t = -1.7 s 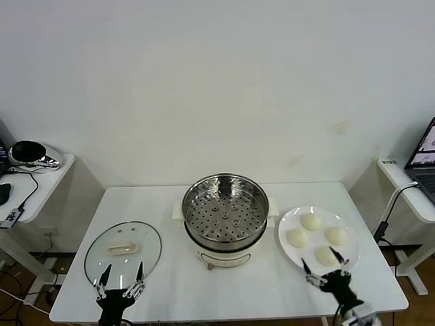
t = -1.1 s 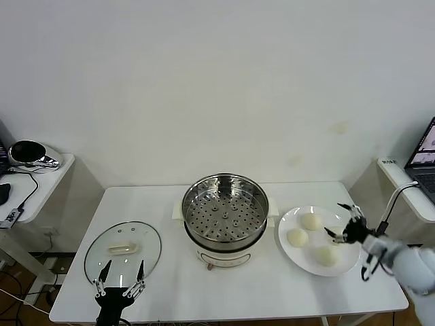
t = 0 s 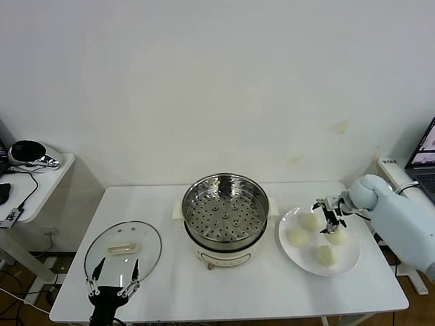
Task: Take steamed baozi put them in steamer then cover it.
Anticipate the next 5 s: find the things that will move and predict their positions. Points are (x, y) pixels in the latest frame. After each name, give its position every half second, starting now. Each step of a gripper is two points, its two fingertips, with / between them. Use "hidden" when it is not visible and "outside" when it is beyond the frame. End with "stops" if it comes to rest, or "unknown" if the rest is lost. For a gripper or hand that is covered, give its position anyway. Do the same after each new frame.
white baozi: (311, 221) (311, 221) (311, 219) (310, 208) (302, 193) (264, 171) (229, 184) (223, 195) stops
robot's left gripper: (105, 257)/(139, 259) (105, 257)/(139, 259) (105, 257)/(139, 259) (105, 256)/(138, 258) (107, 252)/(140, 255) (104, 248)/(138, 251) (99, 246)/(133, 249) (97, 246)/(132, 248) (96, 246)/(131, 247) (95, 240)/(129, 242) (95, 239)/(129, 242)
robot's right gripper: (313, 212)/(320, 233) (311, 212)/(317, 231) (312, 214)/(317, 230) (313, 207)/(317, 220) (293, 171)/(298, 186) (243, 165)/(252, 180) (218, 184)/(233, 193) (217, 194)/(234, 199) (215, 179)/(238, 189) (263, 162)/(277, 185) (308, 194)/(319, 219)

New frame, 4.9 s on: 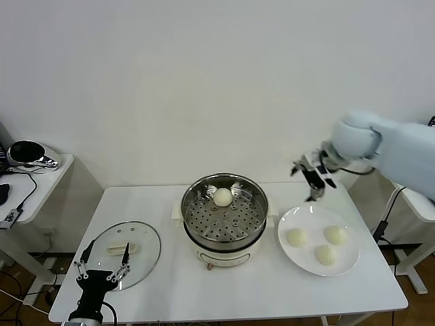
white baozi: (297, 237) (297, 237) (297, 237) (297, 236) (297, 231) (298, 209) (254, 181) (231, 194) (209, 206) (201, 211) (201, 211)
robot's left gripper: (95, 239)/(130, 242) (90, 241)/(125, 243) (87, 243)/(122, 245) (86, 243)/(122, 245) (86, 243)/(121, 245) (90, 239)/(125, 242) (88, 235)/(124, 237) (82, 233)/(118, 235) (81, 233)/(118, 235) (81, 234)/(118, 236) (86, 232)/(122, 234)
robot's right gripper: (305, 187)/(315, 212) (313, 212)/(323, 236) (301, 223)/(309, 246) (296, 227)/(302, 246) (299, 226)/(304, 240) (296, 185)/(300, 201) (244, 174)/(247, 191) (209, 193)/(212, 209) (201, 201)/(202, 217) (204, 199)/(205, 220) (242, 181)/(247, 205)

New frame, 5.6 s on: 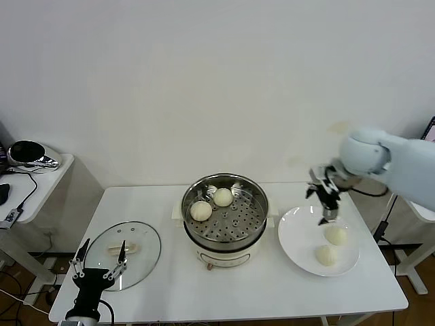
white baozi: (327, 255) (327, 255) (327, 255) (328, 255) (327, 247) (313, 208) (261, 193) (229, 212) (223, 220) (223, 225) (223, 228)
robot's left gripper: (90, 237)/(125, 239) (87, 240)/(123, 242) (83, 241)/(119, 243) (82, 241)/(118, 243) (82, 241)/(118, 243) (82, 239)/(119, 241) (79, 236)/(115, 237) (75, 235)/(112, 235) (75, 236)/(112, 237) (76, 237)/(112, 237) (78, 233)/(115, 234)
robot's right gripper: (316, 203)/(326, 229) (329, 227)/(340, 252) (330, 241)/(339, 265) (326, 244)/(333, 266) (326, 243)/(332, 259) (311, 194)/(316, 210) (249, 182)/(259, 198) (218, 209)/(234, 220) (218, 221)/(236, 227) (215, 219)/(241, 226) (249, 183)/(268, 203)

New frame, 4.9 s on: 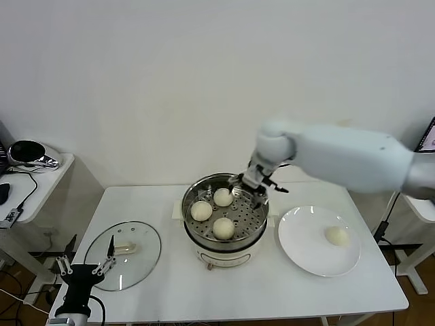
white baozi: (336, 235) (336, 235) (336, 235) (336, 235) (336, 235) (330, 230) (299, 211) (268, 192) (252, 192) (247, 205) (246, 208)
robot's right gripper: (238, 189)/(259, 207) (305, 181)/(316, 205) (336, 206)/(345, 230) (339, 220)/(346, 243) (337, 225)/(343, 246) (338, 227)/(342, 241) (323, 193)/(326, 207) (272, 172)/(275, 188) (244, 186)/(246, 201) (247, 199)/(248, 214) (248, 190)/(251, 213)

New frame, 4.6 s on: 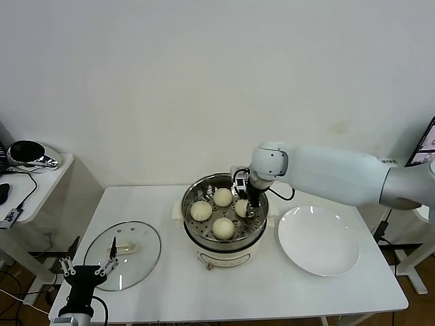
glass lid with cream handle: (123, 255) (123, 255) (123, 255) (123, 255) (123, 255) (123, 255) (123, 255) (122, 255) (118, 254) (114, 253) (104, 235)
robot's left gripper: (80, 235)/(116, 236) (80, 234)/(116, 235) (85, 234)/(120, 235) (85, 240)/(119, 241) (83, 241)/(111, 253) (107, 234)/(116, 252) (111, 229)/(115, 247) (114, 222)/(118, 239) (116, 222)/(119, 235) (113, 227)/(114, 230) (95, 209)/(96, 211)
robot's right gripper: (247, 200)/(249, 215) (249, 187)/(251, 211) (244, 176)/(237, 201) (260, 156)/(239, 176) (362, 191)/(331, 196) (417, 239)/(381, 235) (433, 257)/(395, 251) outside/(396, 256) outside/(396, 258) (433, 261)/(394, 256) (423, 256)/(385, 252)

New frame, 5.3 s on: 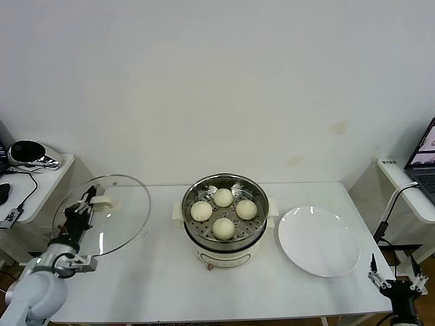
glass lid with cream handle: (102, 216) (160, 205) (207, 200) (223, 201) (225, 204) stops
robot's left gripper: (93, 186)/(94, 188) (147, 175)/(149, 177) (199, 168)/(200, 170) (219, 170)/(220, 172) (222, 173)/(223, 175) (220, 176)/(220, 178) (222, 178)/(222, 180) (224, 178)/(225, 184) (208, 179)/(217, 198) (139, 209)/(169, 222) (115, 258)/(146, 260)
robot's right gripper: (412, 255)/(375, 252) (393, 252)/(358, 251) (391, 256)/(357, 255) (389, 257)/(355, 256) (388, 258)/(354, 258) (385, 258)/(352, 258) (384, 259)/(351, 258) (381, 259)/(348, 259) (378, 258)/(345, 259) (357, 257)/(327, 261) (325, 269)/(297, 275)

